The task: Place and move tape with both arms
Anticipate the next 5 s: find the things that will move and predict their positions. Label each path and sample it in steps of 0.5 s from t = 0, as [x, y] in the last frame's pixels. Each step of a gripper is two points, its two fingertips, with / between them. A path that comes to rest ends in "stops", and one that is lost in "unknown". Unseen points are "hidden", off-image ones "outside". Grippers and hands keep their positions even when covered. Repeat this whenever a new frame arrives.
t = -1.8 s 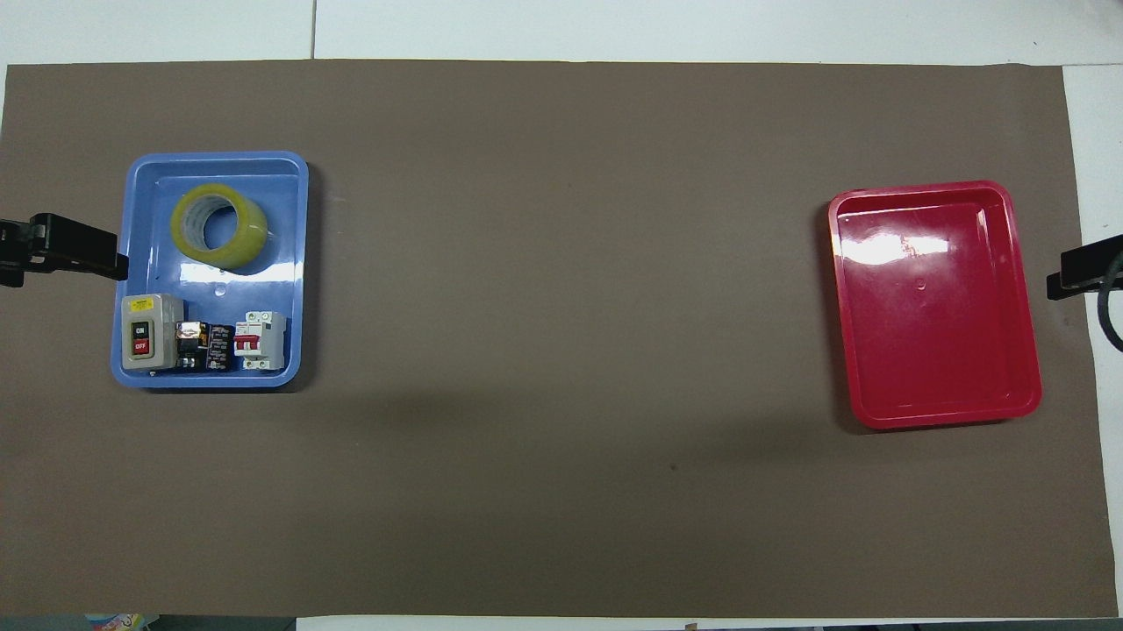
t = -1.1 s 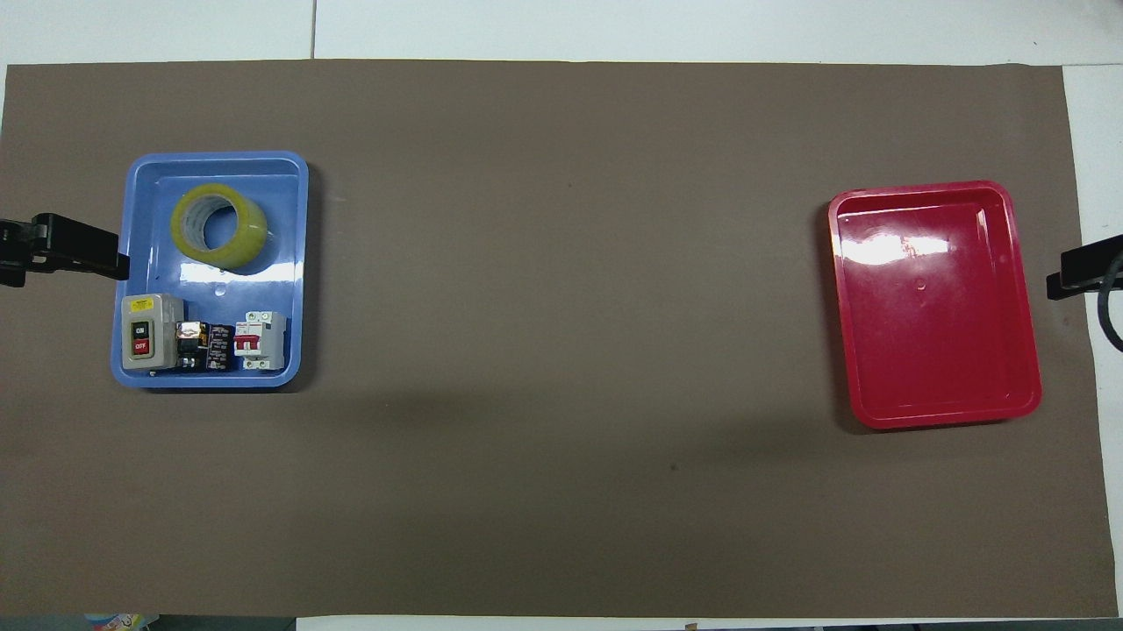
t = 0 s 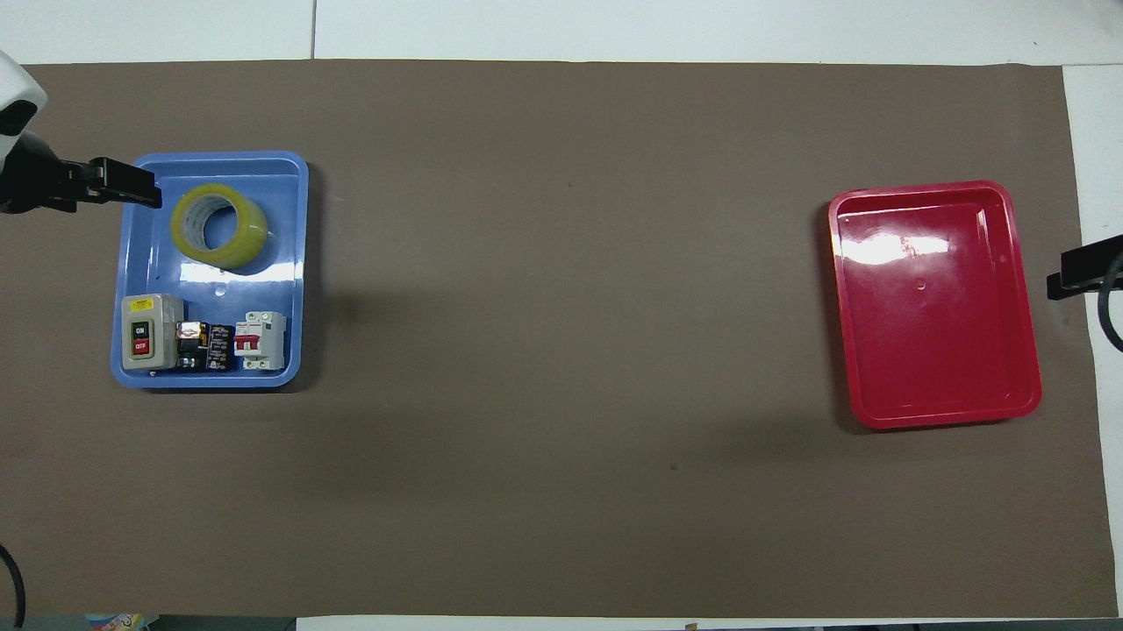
yellow tape roll: [219, 226] [219, 226] [219, 226] [227, 223] [265, 216] [437, 255] [555, 292] [577, 303] stops
robot's left gripper: [150, 193]/[69, 197] [180, 190]/[113, 194] [198, 214]/[139, 219] [195, 223]/[182, 224] [200, 213]/[184, 214] [417, 251]/[402, 255] [538, 301]/[525, 305] [554, 303]/[534, 308] [498, 257]/[428, 275] [309, 259]/[231, 273] [134, 239]/[46, 254]
robot's right gripper: outside/[1058, 287] outside/[1063, 287] outside/[1063, 287] outside/[1063, 287] outside/[1063, 287] outside/[1063, 287] outside/[1063, 287] outside/[1063, 287] outside/[1064, 287] [1097, 282]/[1000, 278] [830, 243]/[747, 251]

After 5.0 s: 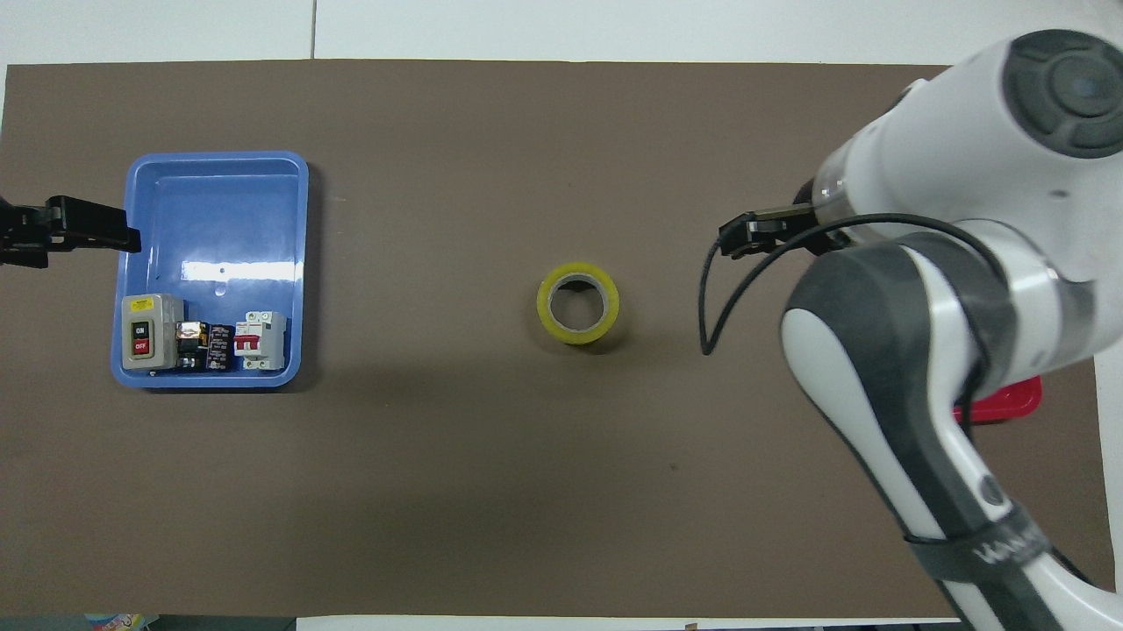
yellow tape roll: [577, 303] [577, 303] [577, 303] [579, 303] [606, 291] [773, 264] [916, 262] [942, 275] [931, 285] [923, 293] [923, 293]
robot's left gripper: [130, 239]/[41, 255] [115, 262]/[23, 274] [126, 268]/[35, 279] [124, 267]/[31, 275] stops
robot's right gripper: [821, 242]/[739, 250] [665, 270]/[598, 272] [653, 288]/[592, 290] [641, 302]/[597, 303] [631, 303]/[617, 304] [825, 258]/[809, 257] [977, 262]/[961, 262] [983, 275]/[968, 276] [968, 289]/[954, 290] [1012, 272]/[950, 277] [1094, 257]/[1010, 265]

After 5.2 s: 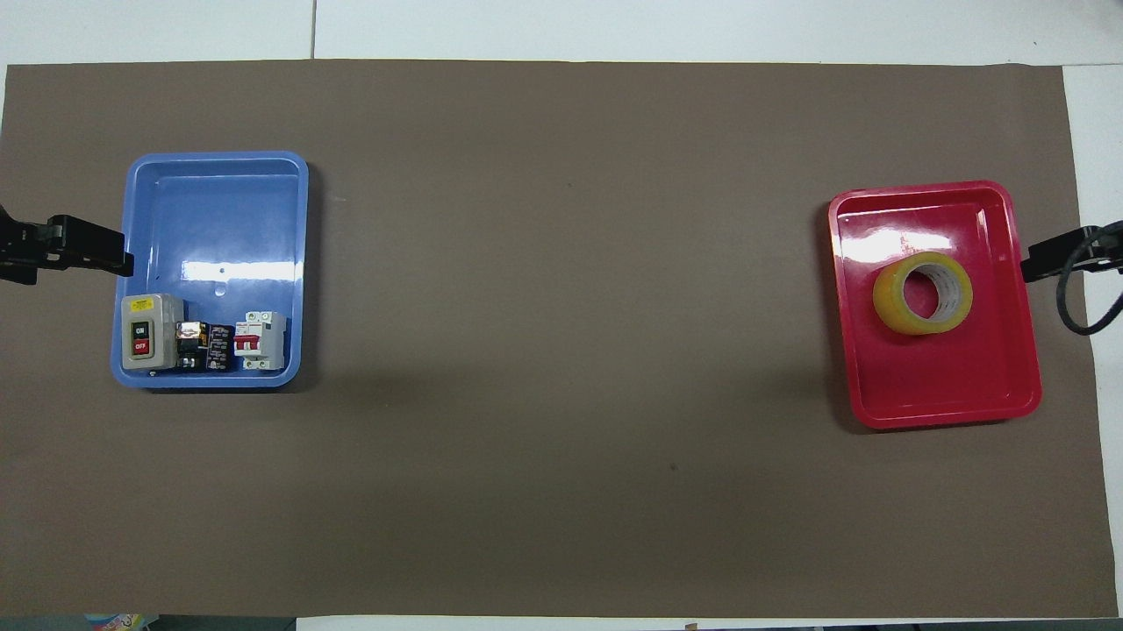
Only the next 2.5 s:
robot's right gripper: [1121, 261]/[1031, 270] outside/[1052, 289] outside/[1044, 278] outside/[1045, 277] outside/[1040, 279] outside/[1033, 280]

